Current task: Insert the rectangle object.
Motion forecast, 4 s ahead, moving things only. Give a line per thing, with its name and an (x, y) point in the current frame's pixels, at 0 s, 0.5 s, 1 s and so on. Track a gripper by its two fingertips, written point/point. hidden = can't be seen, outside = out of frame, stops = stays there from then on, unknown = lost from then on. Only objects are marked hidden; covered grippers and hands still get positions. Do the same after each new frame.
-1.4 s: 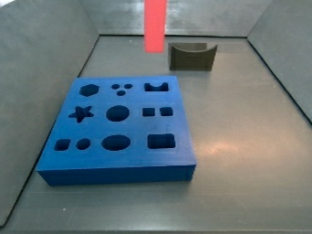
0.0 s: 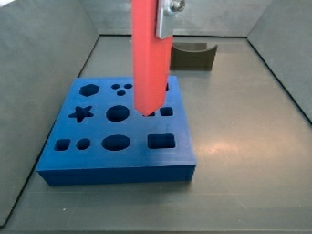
red rectangular peg: (153, 45) (153, 49) (153, 54) (155, 63) (159, 81) (164, 98) (166, 106) (165, 110) (160, 126)
robot gripper: (165, 35)/(144, 26) (160, 41)/(147, 30) (155, 46)/(151, 34) (154, 59)/(155, 45) (160, 82)/(160, 67) (166, 104)/(165, 89) (168, 114)/(167, 99) (166, 119)/(165, 104) (160, 133)/(160, 118)

